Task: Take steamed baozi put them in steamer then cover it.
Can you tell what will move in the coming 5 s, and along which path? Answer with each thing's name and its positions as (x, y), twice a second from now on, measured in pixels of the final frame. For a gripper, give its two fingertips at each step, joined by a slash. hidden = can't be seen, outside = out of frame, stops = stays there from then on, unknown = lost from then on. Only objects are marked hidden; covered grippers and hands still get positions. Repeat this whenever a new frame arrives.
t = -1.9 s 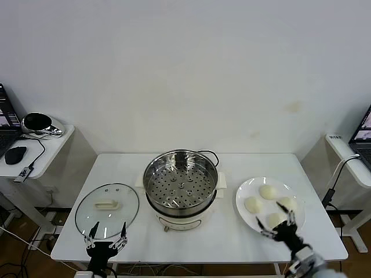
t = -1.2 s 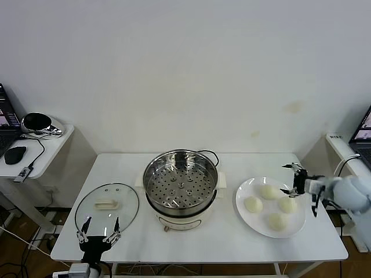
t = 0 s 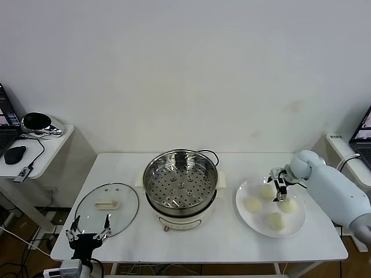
white baozi: (268, 192) (268, 191) (267, 188) (251, 157) (208, 140) (182, 157) (180, 166) (179, 169) stops
robot's left gripper: (81, 213)/(109, 212) (81, 213)/(108, 212) (80, 212)/(108, 211) (80, 211)/(107, 210) (75, 209)/(103, 208) (71, 209)/(99, 207) (71, 208)/(100, 207) (70, 206)/(99, 204) (72, 202)/(101, 200) (71, 203)/(100, 202) (67, 204)/(97, 203)
robot's right gripper: (267, 181)/(271, 199) (267, 184)/(270, 197) (264, 175)/(267, 187) (235, 138)/(240, 151) (189, 140)/(199, 152) (173, 158)/(186, 165) (171, 164)/(188, 169) (176, 148)/(195, 158) (226, 146)/(238, 165) (257, 172)/(264, 193) (259, 190)/(265, 210)

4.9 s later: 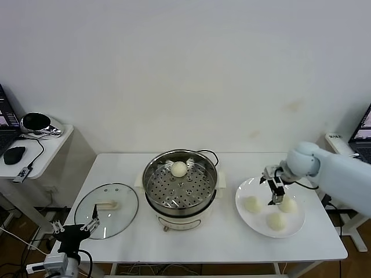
white baozi: (253, 204) (253, 204) (252, 203) (254, 201) (242, 177) (210, 152) (174, 166) (165, 178) (162, 182) stops
robot's left gripper: (67, 204)/(97, 203) (65, 205)/(95, 203) (65, 205)/(95, 203) (66, 204)/(96, 202) (69, 201)/(98, 200) (68, 201)/(98, 199) (64, 200)/(95, 198) (65, 200)/(95, 198) (68, 198)/(98, 196) (73, 196)/(102, 195) (72, 197)/(102, 196)
robot's right gripper: (260, 188)/(266, 208) (252, 192)/(257, 211) (250, 195)/(254, 210) (254, 192)/(258, 205) (244, 160)/(248, 174) (198, 147)/(202, 162) (171, 163)/(173, 177) (161, 175)/(163, 189) (164, 164)/(166, 185) (210, 154)/(217, 175) (263, 175)/(272, 198)

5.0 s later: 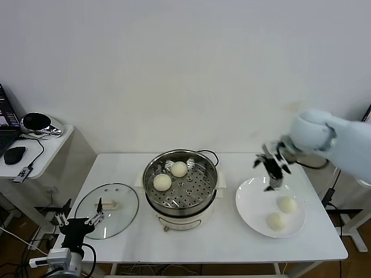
white baozi: (277, 221) (277, 221) (277, 221) (277, 220) (276, 213) (269, 186) (230, 156) (195, 169) (182, 188) (181, 195) (181, 196)
robot's left gripper: (72, 197)/(102, 196) (70, 199)/(100, 198) (66, 201)/(96, 200) (66, 202)/(96, 201) (66, 202)/(97, 200) (67, 199)/(97, 198) (66, 199)/(96, 197) (64, 199)/(94, 197) (63, 199)/(93, 197) (63, 200)/(94, 197) (65, 197)/(96, 195)
robot's right gripper: (263, 175)/(272, 198) (281, 200)/(290, 222) (278, 206)/(286, 228) (274, 210)/(281, 229) (275, 210)/(279, 223) (267, 175)/(270, 188) (219, 145)/(225, 159) (180, 167)/(192, 178) (173, 188)/(188, 194) (170, 193)/(190, 198) (182, 166)/(202, 178)

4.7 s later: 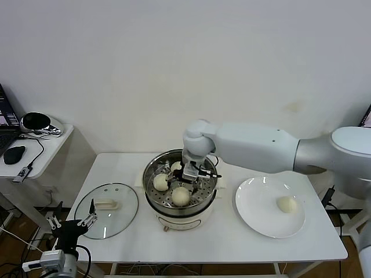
white baozi: (287, 204) (287, 204) (287, 204) (287, 204) (287, 204) (284, 201) (267, 182) (250, 164) (225, 157) (200, 170) (197, 180)
robot's left gripper: (64, 199)/(94, 197) (68, 195)/(98, 194) (73, 194)/(102, 193) (70, 195)/(101, 194) (68, 196)/(98, 195) stops
robot's right gripper: (170, 187)/(192, 193) (202, 155)/(218, 172) (261, 162)/(270, 184) (286, 182)/(292, 203) (286, 191)/(292, 211) (285, 196)/(289, 212) (285, 196)/(288, 207) (265, 161)/(268, 174) (215, 149)/(217, 163) (198, 167)/(200, 180) (198, 174)/(200, 187)

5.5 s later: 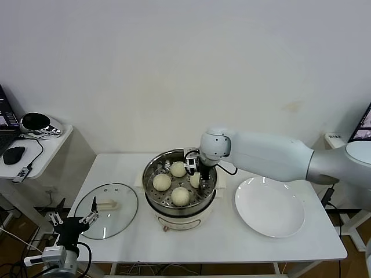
glass lid with cream handle: (107, 211) (107, 211) (107, 211) (107, 211) (107, 211) (107, 211) (107, 211) (107, 211) (107, 210) (103, 209) (90, 205)
robot's left gripper: (66, 196)/(96, 195) (67, 196)/(96, 195) (69, 197)/(98, 196) (71, 197)/(101, 197) (76, 197)/(99, 206) (97, 198)/(104, 211) (102, 191)/(105, 204) (105, 187)/(106, 200) (105, 186)/(106, 195) (104, 191)/(104, 192) (88, 185)/(88, 187)
robot's right gripper: (198, 172)/(200, 188) (199, 160)/(199, 181) (204, 150)/(195, 172) (230, 147)/(212, 163) (300, 176)/(274, 181) (335, 203)/(306, 201) (342, 214)/(312, 210) (342, 217)/(312, 213) (336, 218)/(307, 214) (334, 218)/(305, 215) (331, 217)/(302, 214)

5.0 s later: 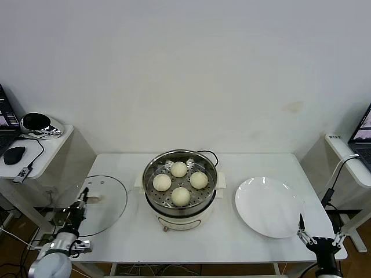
glass lid with cream handle: (90, 206) (88, 189) (109, 179) (147, 175) (175, 175) (180, 178) stops
robot's left gripper: (90, 186)/(90, 187) (75, 166)/(76, 167) (104, 154)/(105, 156) (147, 151)/(147, 152) (174, 151)/(174, 152) (181, 154)/(181, 156) (181, 157)/(181, 158) (181, 158)/(182, 160) (174, 156)/(177, 168) (139, 178)/(161, 193) (103, 218)/(130, 220)
robot's right gripper: (331, 217)/(302, 214) (326, 216)/(297, 214) (316, 215)/(288, 214) (308, 216)/(281, 216) (308, 217)/(280, 217) (305, 218)/(278, 218) (304, 219)/(276, 219) (303, 219)/(276, 220) (302, 220)/(275, 220) (294, 221)/(268, 223) (278, 225)/(254, 230)

